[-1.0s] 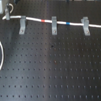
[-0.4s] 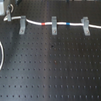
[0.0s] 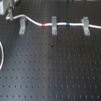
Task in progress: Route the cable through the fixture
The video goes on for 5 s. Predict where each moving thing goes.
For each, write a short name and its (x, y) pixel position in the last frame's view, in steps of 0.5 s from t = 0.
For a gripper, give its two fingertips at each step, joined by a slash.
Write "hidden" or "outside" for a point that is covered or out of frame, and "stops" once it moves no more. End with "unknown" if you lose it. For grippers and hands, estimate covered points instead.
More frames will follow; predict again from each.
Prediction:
white cable with colored bands: (43, 25) (41, 25) (40, 26) (40, 27) (39, 27) (39, 28) (38, 28) (38, 28) (38, 29) (39, 31) (38, 31)
robot gripper: (12, 20)/(11, 18) (13, 12)/(13, 10) (17, 12)/(19, 11) (13, 9)/(14, 8) (14, 10)/(16, 9) (16, 11)/(18, 11) (20, 14)/(22, 14) (21, 16)/(22, 16) (19, 15)/(20, 15) (21, 17)/(23, 16) (21, 16)/(22, 16)

